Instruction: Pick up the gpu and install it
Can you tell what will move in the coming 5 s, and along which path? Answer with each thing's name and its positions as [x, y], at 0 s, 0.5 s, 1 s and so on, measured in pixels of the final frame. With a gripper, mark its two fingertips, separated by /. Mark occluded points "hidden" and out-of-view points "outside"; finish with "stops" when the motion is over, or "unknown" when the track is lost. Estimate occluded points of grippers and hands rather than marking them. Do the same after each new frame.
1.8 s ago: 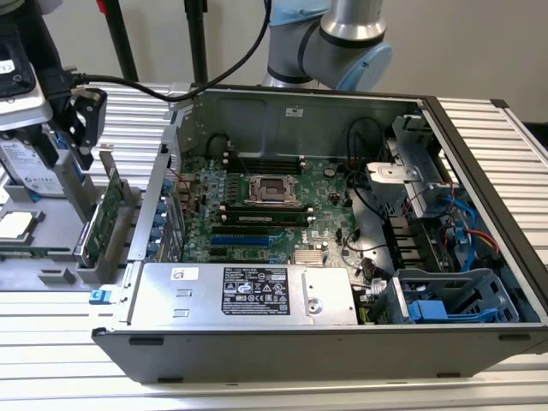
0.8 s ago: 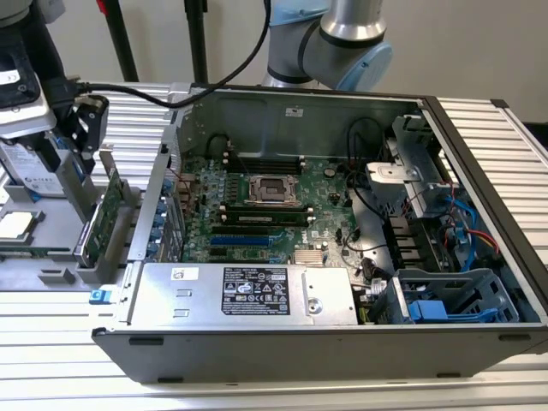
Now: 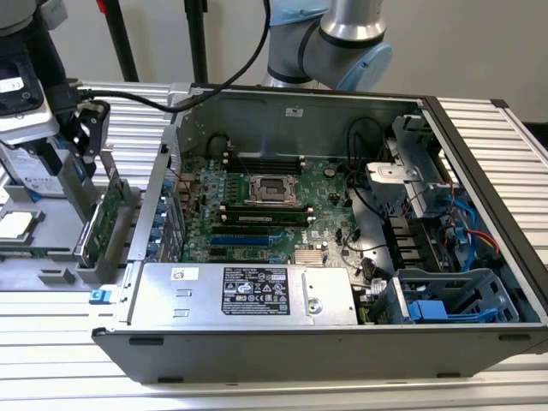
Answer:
gripper: [104, 166]/[31, 161] [104, 168]/[32, 163] [105, 170]/[34, 165] [106, 173]/[35, 167] [107, 175]/[36, 169] [107, 177]/[37, 172] [108, 179]/[38, 174] [109, 181]/[40, 176] [110, 183]/[41, 178] [110, 185]/[42, 180] [111, 187]/[43, 182]

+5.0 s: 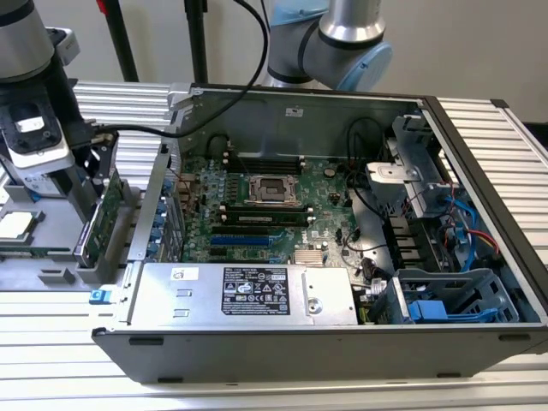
gripper: [111, 187]/[43, 182] [112, 189]/[44, 184] [112, 191]/[45, 186] [112, 193]/[45, 189] [113, 195]/[46, 190] [113, 197]/[47, 192] [114, 199]/[48, 194] [114, 200]/[49, 195] [115, 202]/[50, 197] [115, 204]/[51, 199] [115, 206]/[51, 201]

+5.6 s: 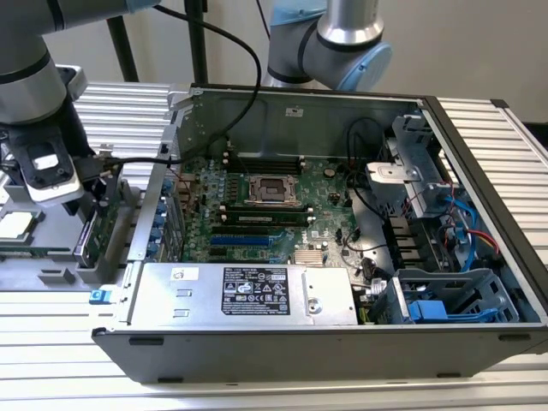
gripper: [115, 208]/[52, 204] [115, 210]/[52, 206] [116, 212]/[53, 208] [116, 215]/[54, 211] [117, 217]/[56, 213] [118, 220]/[57, 215] [119, 221]/[58, 217] [119, 223]/[59, 219] [119, 223]/[59, 219] [92, 226]/[92, 226] [92, 226]/[92, 226]

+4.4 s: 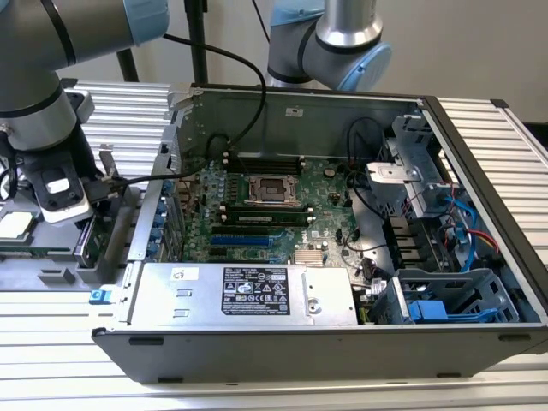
gripper: [114, 224]/[66, 220] [92, 226]/[92, 226] [92, 226]/[92, 226] [92, 226]/[92, 226] [92, 227]/[92, 227] [93, 227]/[93, 227] [93, 227]/[93, 227] [93, 227]/[93, 227] [93, 227]/[93, 227] [92, 225]/[92, 225] [90, 222]/[90, 222]

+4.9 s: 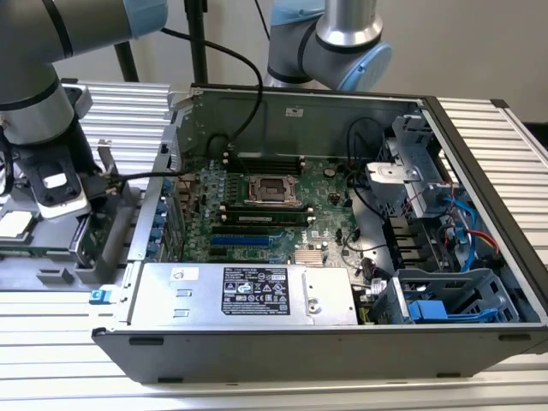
green graphics card: [98, 216] [96, 213] [95, 211] [94, 209] [94, 208] [94, 208] [93, 207] [93, 206] [91, 204] [90, 202] [88, 199]
gripper: [91, 223]/[91, 223] [90, 220]/[90, 220] [88, 218]/[88, 218] [88, 216]/[88, 216] [87, 215]/[87, 215] [87, 214]/[87, 214] [87, 214]/[87, 214] [86, 213]/[86, 213] [85, 211]/[85, 211] [84, 208]/[84, 208] [82, 206]/[82, 206]

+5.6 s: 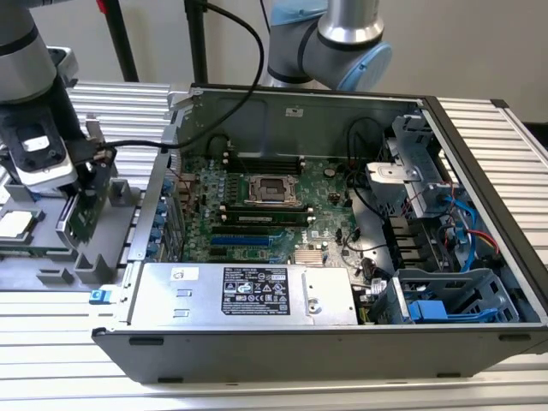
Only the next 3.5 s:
green graphics card: [86, 195] [83, 191] [81, 188] [79, 184] [76, 180] [74, 176] stops
gripper: [80, 202]/[80, 202] [78, 198]/[78, 198] [76, 194]/[76, 194] [74, 189]/[74, 189] [72, 184]/[72, 184] [70, 180]/[70, 180] stops

